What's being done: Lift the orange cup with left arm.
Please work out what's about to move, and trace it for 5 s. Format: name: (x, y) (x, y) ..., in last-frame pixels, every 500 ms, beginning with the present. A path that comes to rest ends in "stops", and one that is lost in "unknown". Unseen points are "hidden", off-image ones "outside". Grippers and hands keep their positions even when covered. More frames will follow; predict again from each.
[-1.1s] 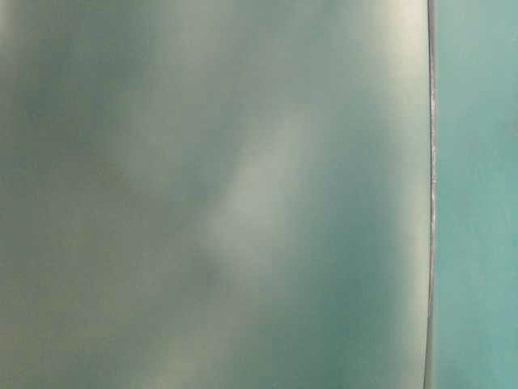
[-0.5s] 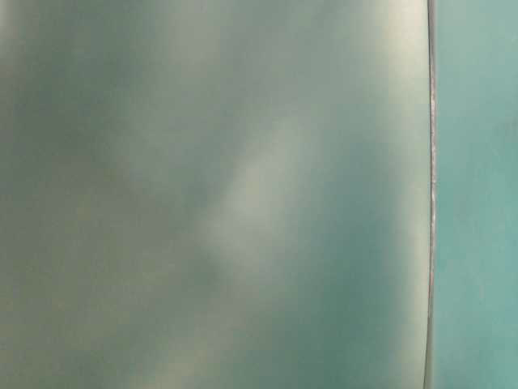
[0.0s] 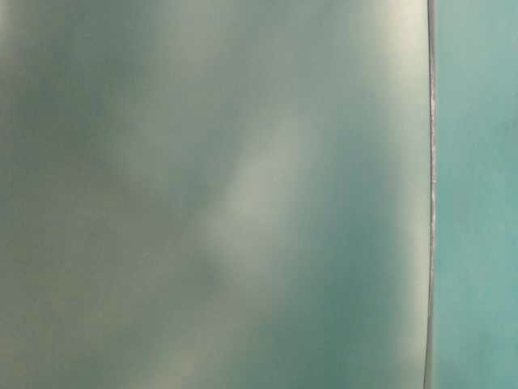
orange cup: hidden hidden hidden hidden hidden hidden hidden hidden hidden (404, 364) (224, 383)

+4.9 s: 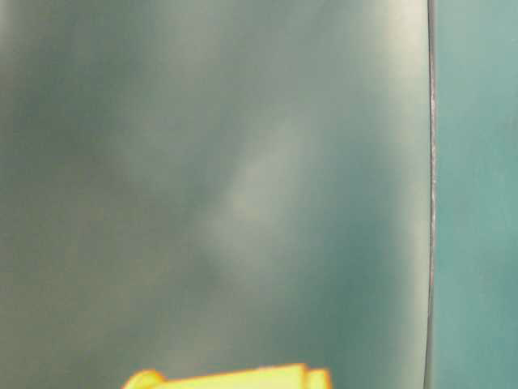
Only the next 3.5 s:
orange cup: (231, 383) (203, 381) (197, 383) (191, 384) stops

